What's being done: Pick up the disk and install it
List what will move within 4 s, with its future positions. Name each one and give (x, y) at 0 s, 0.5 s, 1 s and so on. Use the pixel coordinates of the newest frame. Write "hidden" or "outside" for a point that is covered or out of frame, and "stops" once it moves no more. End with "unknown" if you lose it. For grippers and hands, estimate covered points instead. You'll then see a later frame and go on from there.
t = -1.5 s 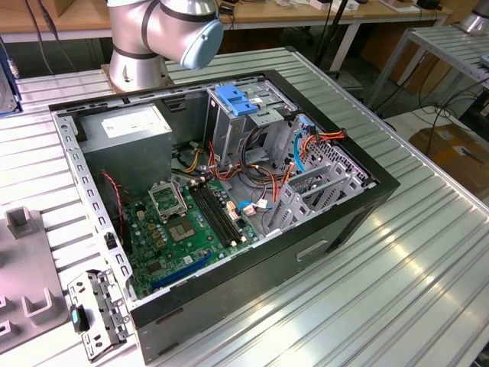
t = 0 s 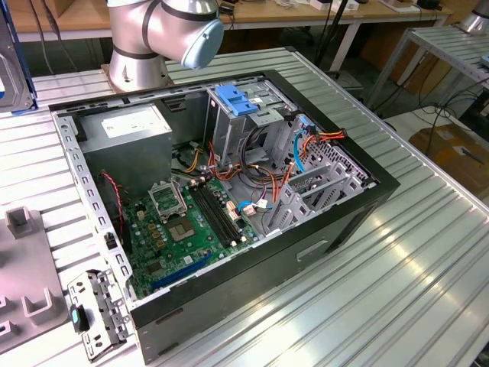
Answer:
hard drive in blue caddy: (14, 67) (16, 65) (18, 63) (19, 62) (21, 60) (25, 62) (29, 64) (32, 66) (36, 68)

